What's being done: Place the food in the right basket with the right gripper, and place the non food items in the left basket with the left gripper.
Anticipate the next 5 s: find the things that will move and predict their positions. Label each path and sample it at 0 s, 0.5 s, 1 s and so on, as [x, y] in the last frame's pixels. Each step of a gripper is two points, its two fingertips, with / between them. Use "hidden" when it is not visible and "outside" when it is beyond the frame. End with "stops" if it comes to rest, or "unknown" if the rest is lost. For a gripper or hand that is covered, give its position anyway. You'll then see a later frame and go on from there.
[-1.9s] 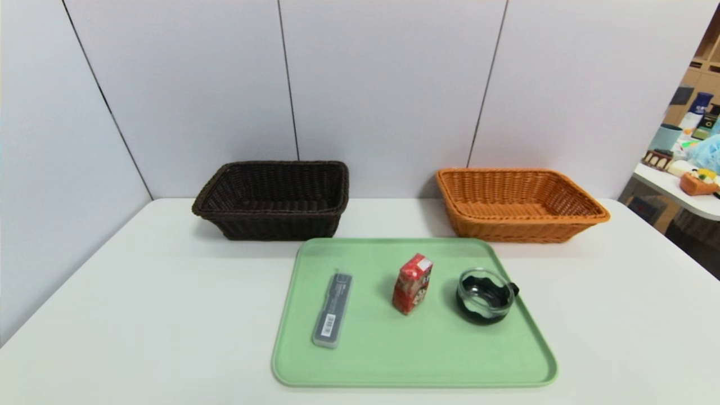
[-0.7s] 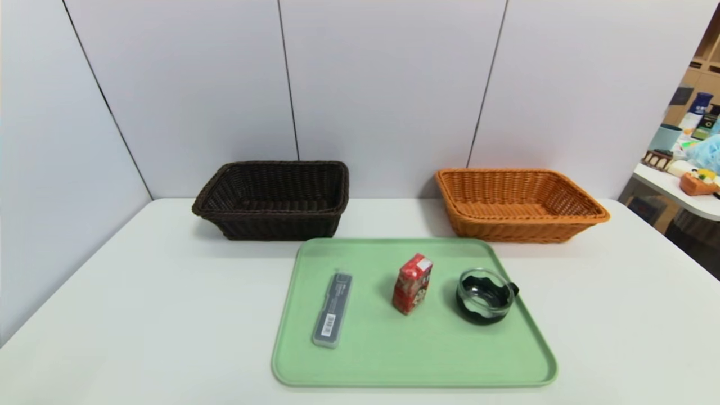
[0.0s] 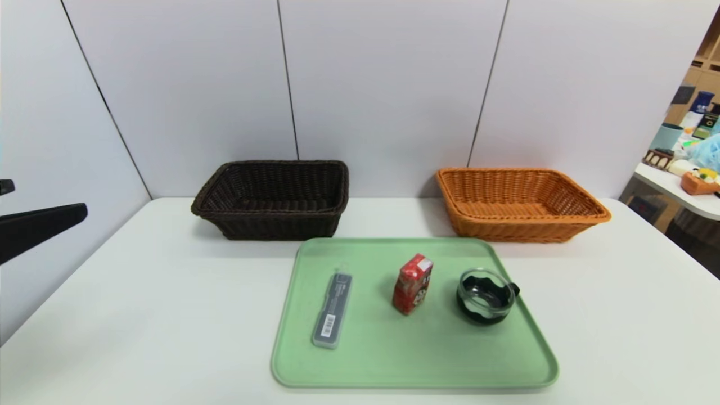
robot's left gripper: [5, 187]/[80, 204] [47, 195]/[118, 213] [51, 210]/[122, 228] [46, 228]/[116, 249] [40, 234]/[110, 257] [76, 232]/[141, 257] [109, 221]/[173, 237] [160, 224]/[221, 235] [180, 225]/[240, 235] stops
robot's right gripper: [712, 77]/[715, 71] [458, 139]/[523, 136] [392, 245]/[466, 256] [384, 268]/[456, 291] [395, 259]/[457, 299] [389, 260]/[445, 299] [384, 265]/[439, 304] [383, 265]/[435, 303] [388, 265]/[434, 299] [402, 281]/[411, 288] [404, 279]/[414, 287]

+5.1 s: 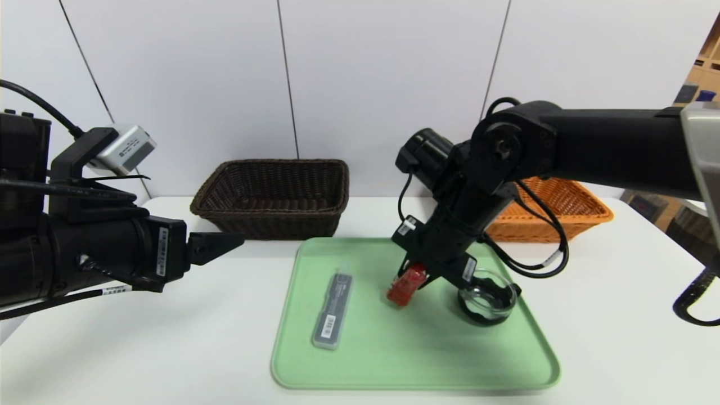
red drink carton: [411, 280] [457, 175] [541, 132] [534, 172] [526, 195] [523, 203] [524, 207] [521, 203] [525, 205] [530, 210] [533, 213]
robot's left gripper: [178, 224]/[239, 234] [172, 224]/[234, 233] [172, 224]/[234, 233] [174, 225]/[236, 234] [180, 225]/[241, 234] [186, 226]/[246, 235] [189, 227]/[249, 236] [188, 224]/[248, 233] [188, 221]/[248, 231] [216, 217]/[274, 230] [297, 201]/[356, 219]
robot's right gripper: [405, 275]/[416, 283] [464, 152]/[471, 161] [542, 126]/[547, 135] [531, 169]/[536, 178] [524, 196]/[529, 203] [519, 200]/[524, 208] [514, 192]/[529, 213] [516, 163]/[538, 197] [541, 86]/[571, 136] [620, 118]/[696, 123] [671, 170]/outside

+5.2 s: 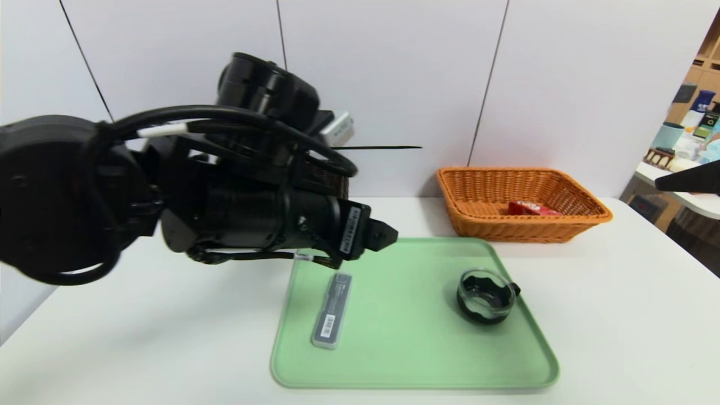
robot's left gripper: [334, 212]/[396, 230] [396, 229]/[463, 243] [402, 255]/[465, 277] [415, 260]/[477, 280] [414, 262]/[475, 282] [416, 264]/[474, 286] [415, 267]/[472, 290] [414, 267]/[471, 291] [412, 268]/[469, 292] [415, 270]/[466, 292] [439, 280]/[444, 282]
robot's right gripper: [676, 189]/outside [682, 216]/outside [685, 240]/outside [694, 258]/outside [704, 273]/outside [711, 285]/outside [711, 288]/outside [708, 293]/outside [706, 298]/outside stops

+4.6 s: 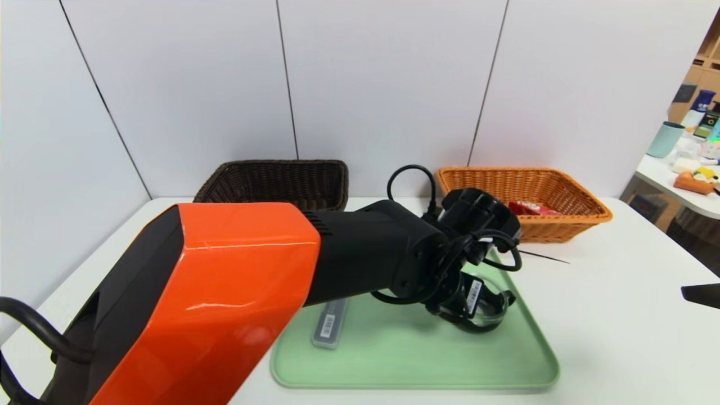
glass cup with black holder: [479, 304] [471, 299] [465, 294] [443, 243] [344, 166] [284, 148] [275, 168] [277, 184] [277, 192] stops
robot's left gripper: [419, 272]/[462, 290] [440, 280]/[443, 281] [438, 279]/[441, 280] [430, 243]/[433, 244] [310, 147]/[312, 147] [260, 147]/[263, 147] [258, 169]/[260, 168] [259, 184]/[261, 184] [254, 186]/[266, 186] [242, 182]/[273, 182] [233, 141]/[277, 146]
robot's right gripper: [704, 299]/outside [701, 299]/outside [694, 294]/outside [694, 298]/outside [693, 304]/outside [693, 306]/outside [699, 315]/outside [701, 316]/outside [703, 318]/outside [702, 320]/outside [699, 330]/outside

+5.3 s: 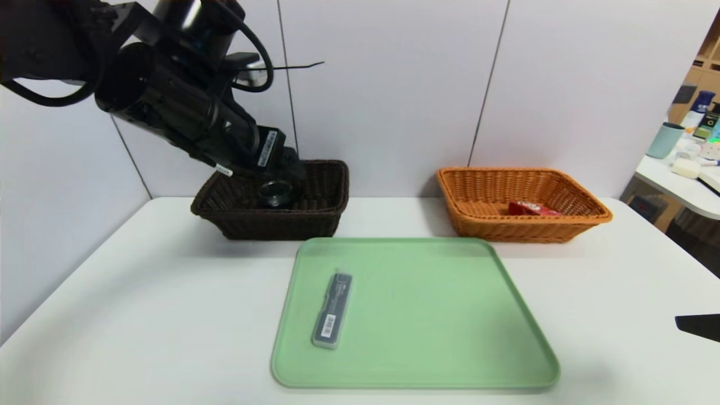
robot's left gripper: [247, 162]/[301, 173] [271, 224]/[334, 242] [295, 259]/[356, 277] [303, 267]/[364, 287] [303, 275]/[363, 293] [305, 273]/[360, 291] [305, 282]/[359, 299] [305, 285]/[359, 302] [307, 290]/[361, 306] [302, 291]/[356, 305] [300, 292]/[355, 306]
robot's right gripper: [698, 331]/outside [697, 334]/outside [685, 338]/outside [635, 310]/[712, 296] [594, 298]/[663, 280] [592, 298]/[661, 281] stops

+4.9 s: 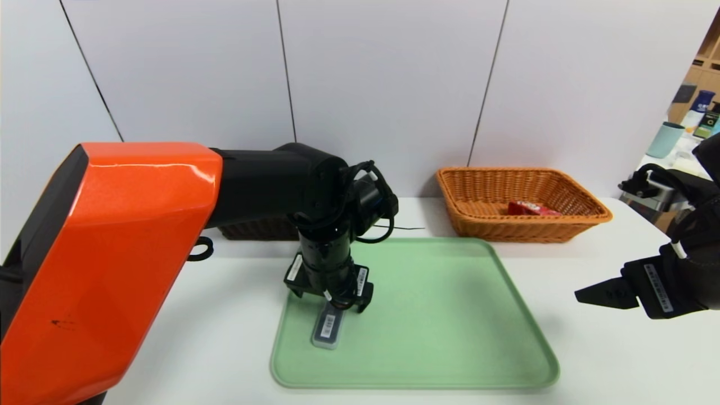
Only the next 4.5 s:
slim gray plastic case: [332, 309] [332, 309] [332, 309] [332, 309] [332, 309] [330, 308] [338, 309] [375, 268] [334, 180] [287, 145]
robot's left gripper: [300, 292]/[355, 306] [300, 293]/[355, 307] [301, 294]/[357, 306] [304, 300]/[361, 310] [305, 301]/[359, 311] [323, 304]/[341, 307] [330, 304]/[348, 308] [370, 282]/[391, 288] [328, 158]/[346, 160] [270, 141]/[286, 143]
robot's right gripper: [590, 301]/[658, 285] [591, 304]/[660, 287] [592, 306]/[661, 288] [595, 309]/[664, 291] [598, 313]/[667, 295] [600, 314]/[669, 296] [603, 318]/[673, 300] [606, 326]/[676, 308] [609, 329]/[680, 310] [592, 268]/[664, 255]

